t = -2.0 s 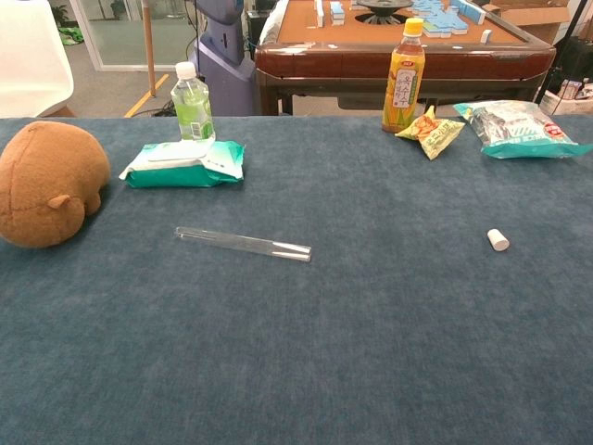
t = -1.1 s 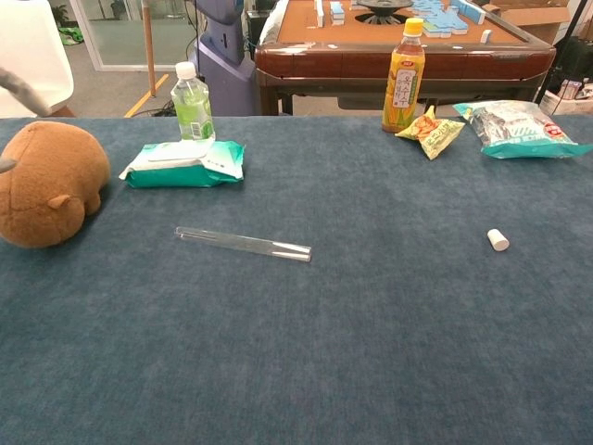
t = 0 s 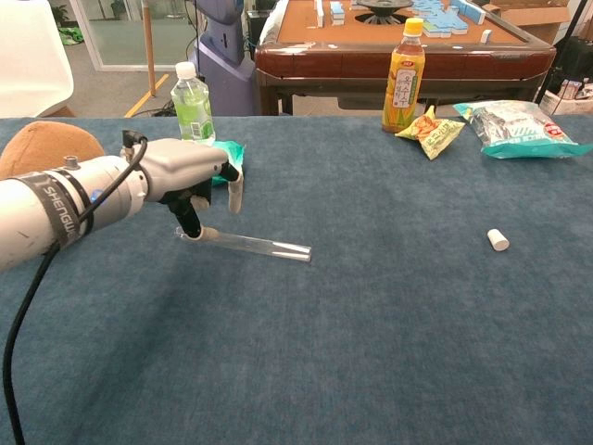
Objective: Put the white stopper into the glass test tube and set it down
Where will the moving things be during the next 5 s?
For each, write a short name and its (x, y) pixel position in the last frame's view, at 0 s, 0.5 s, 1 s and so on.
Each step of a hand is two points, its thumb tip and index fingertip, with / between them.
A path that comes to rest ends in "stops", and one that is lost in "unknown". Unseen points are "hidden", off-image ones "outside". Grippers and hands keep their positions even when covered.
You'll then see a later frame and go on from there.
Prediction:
glass test tube: (243, 244) (243, 244) (243, 244) (243, 246) (243, 246) (241, 241) (228, 220) (219, 214) (215, 218) (213, 222) (211, 225)
white stopper: (498, 240) (498, 240) (498, 240) (498, 240) (498, 240) (498, 240) (498, 240) (498, 240) (498, 240) (496, 237) (492, 228)
left robot hand: (218, 234)/(234, 211) (234, 251)/(250, 228) (235, 254)/(246, 237) (241, 254)/(248, 240) (241, 254)/(247, 242) (240, 248)/(245, 237) (224, 229)/(231, 215) (214, 224)/(222, 209) (211, 229)/(218, 213) (208, 233)/(216, 217) (205, 237)/(214, 220)
right robot hand: outside outside outside outside outside outside outside (591, 250)/(549, 235) (573, 256)/(528, 242) (546, 255)/(506, 241) (533, 240)/(497, 228)

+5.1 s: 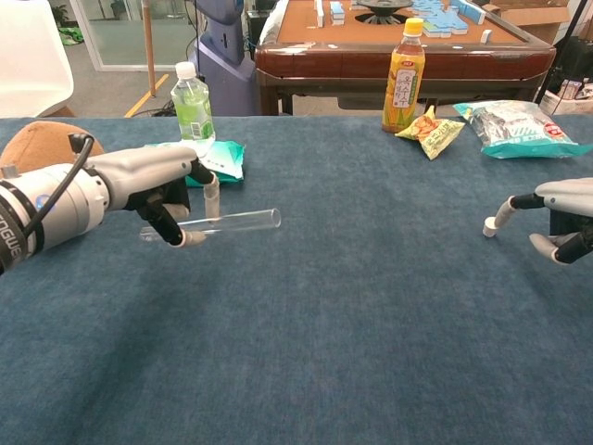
glass test tube: (210, 226) (208, 223) (208, 222) (211, 227) (213, 228) (212, 228) (209, 227) (208, 226) (217, 208) (252, 194) (277, 192)
white stopper: (491, 226) (493, 226) (493, 226) (493, 226) (493, 226) (493, 226) (493, 226) (493, 226) (475, 185) (434, 118) (396, 103)
left robot hand: (205, 237)/(213, 221) (203, 235)/(211, 219) (204, 235)/(211, 218) (206, 238)/(213, 221) (209, 239)/(216, 222) (208, 239)/(215, 222) (204, 238)/(213, 222) (203, 237)/(211, 220) (212, 221)/(219, 204) (245, 209)/(251, 193) (268, 208)/(275, 193)
right robot hand: (531, 237)/(495, 225) (537, 220)/(498, 205) (525, 214)/(518, 193) (513, 222)/(510, 204) (501, 228)/(501, 213) (494, 229)/(496, 216) (491, 228)/(493, 216) (489, 228)/(493, 217) (473, 185)/(478, 173) (438, 118)/(440, 104) (401, 103)/(401, 88)

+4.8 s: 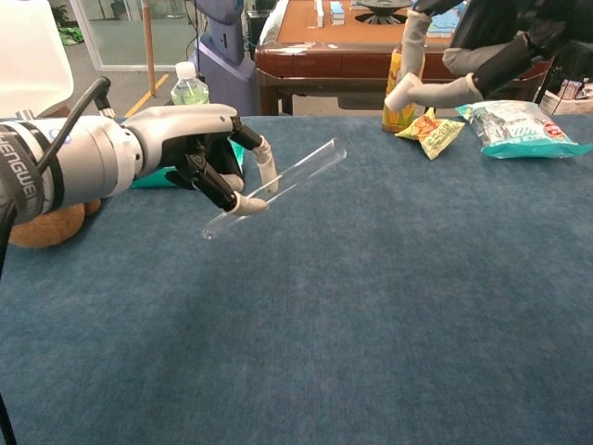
glass test tube: (275, 189) (281, 195) (291, 197) (294, 200) (297, 201) (292, 203) (286, 203) (279, 203) (257, 210) (269, 234) (277, 247)
white stopper: (403, 92) (387, 117) (378, 131) (374, 142) (365, 148) (362, 157) (361, 162) (367, 194) (338, 211) (341, 244) (344, 263)
left robot hand: (266, 205)/(272, 190) (273, 211)/(279, 197) (284, 213)/(290, 199) (288, 215)/(293, 202) (292, 215)/(296, 202) (287, 216)/(291, 203) (284, 216)/(288, 203) (277, 214)/(280, 200) (256, 220)/(260, 206) (267, 237)/(277, 215) (259, 226)/(277, 185)
right robot hand: (409, 93)/(409, 77) (392, 117)/(392, 102) (381, 133)/(383, 117) (377, 143)/(379, 128) (368, 149)/(370, 133) (366, 161)/(368, 143) (365, 166)/(367, 148) (363, 179)/(323, 100) (470, 104)/(433, 12) (515, 97)/(529, 29) (551, 66)/(589, 24)

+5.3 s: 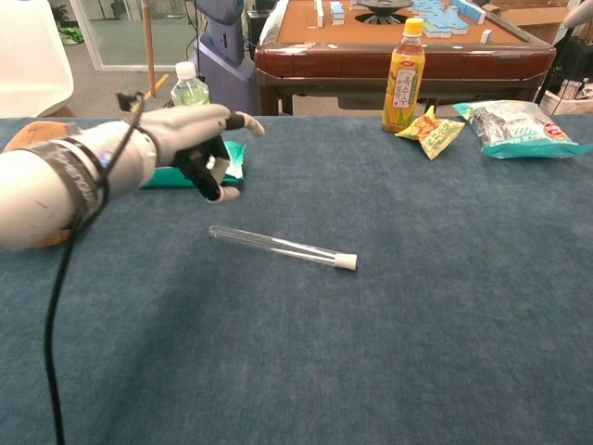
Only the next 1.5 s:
left robot hand: (238, 193)/(262, 133) (128, 148)/(153, 95) outside outside

